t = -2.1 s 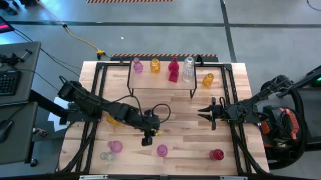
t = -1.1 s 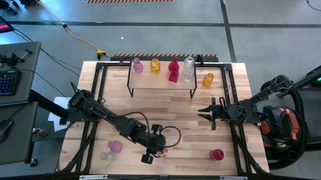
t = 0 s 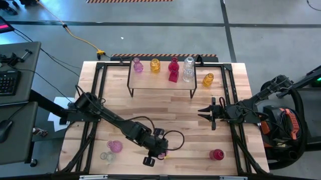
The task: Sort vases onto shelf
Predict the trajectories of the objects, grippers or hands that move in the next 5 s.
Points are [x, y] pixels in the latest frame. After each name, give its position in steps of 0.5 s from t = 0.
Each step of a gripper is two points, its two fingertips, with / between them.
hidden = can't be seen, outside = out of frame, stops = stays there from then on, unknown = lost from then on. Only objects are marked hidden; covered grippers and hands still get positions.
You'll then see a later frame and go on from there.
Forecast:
purple ribbed glass vase: [162, 150] [162, 150] [162, 150] [162, 150] [162, 149] [162, 147] [161, 146] [161, 145] [161, 144] stops
robot's left gripper: [163, 150]/[161, 154] [163, 149]/[162, 153] [164, 149]/[163, 153] [163, 148]/[162, 152] [160, 147]/[160, 151] [158, 146]/[158, 149] [158, 145]/[158, 150] [157, 144]/[158, 150] [158, 140]/[158, 145] [157, 143]/[157, 143] [156, 143]/[156, 143]

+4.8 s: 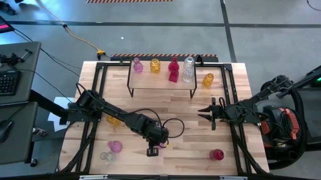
purple ribbed glass vase: [161, 143] [158, 143] [156, 141] [152, 136] [147, 126] [140, 112] [137, 95] [137, 82] [137, 77] stops
robot's left gripper: [157, 143]/[157, 143] [155, 142]/[155, 142] [153, 141]/[153, 141] [150, 136]/[150, 136] [145, 126]/[145, 126] [137, 110]/[137, 111] [133, 92]/[133, 93] [134, 77]/[134, 77] [135, 73]/[135, 73] stops

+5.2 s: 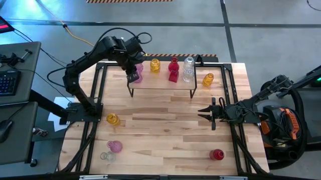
robot's left gripper: [135, 72]/[135, 72] [134, 71]/[134, 72] [134, 70]/[135, 71] [134, 69]/[135, 71] [135, 69]/[136, 72] [135, 68]/[136, 71] [134, 67]/[136, 71] [134, 65]/[136, 70] [135, 78]/[136, 83] [123, 98]/[125, 102] [114, 112]/[117, 116]

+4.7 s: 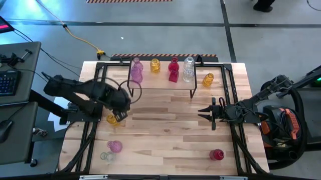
amber glass vase: [113, 119] [113, 119] [113, 119] [113, 119] [113, 119] hidden hidden [118, 116] [126, 109] [137, 93] [149, 87]
robot's left gripper: [118, 104]/[121, 109] [113, 116]/[115, 120] [110, 119]/[113, 123] [110, 117]/[113, 121] [111, 116]/[114, 120] [112, 116]/[115, 120] [112, 117]/[113, 118] [115, 115]/[115, 116] [122, 105]/[122, 106] [133, 89]/[134, 90] [146, 82]/[146, 83]

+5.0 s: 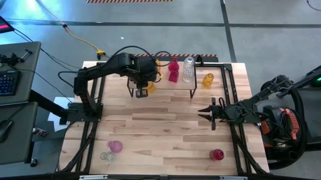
amber glass vase: [149, 87] [152, 78] [154, 77] [154, 76] [154, 75] stops
robot's left gripper: [146, 82]/[146, 83] [149, 75]/[149, 76] [149, 73]/[149, 74] [151, 72]/[151, 73] [152, 70]/[152, 73] [154, 68]/[154, 71] [154, 67]/[154, 70] [154, 67]/[154, 71] [154, 66]/[154, 71] [156, 65]/[156, 70] [151, 64]/[152, 69]

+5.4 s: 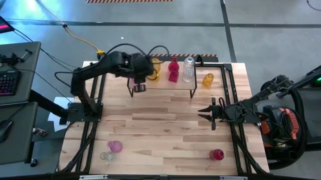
robot's left gripper: [144, 71]/[145, 76] [125, 84]/[127, 88] [116, 97]/[117, 101] [114, 109]/[115, 113] [112, 123]/[113, 128] [107, 134]/[106, 139] [109, 139]/[107, 144] [113, 139]/[112, 144] stops

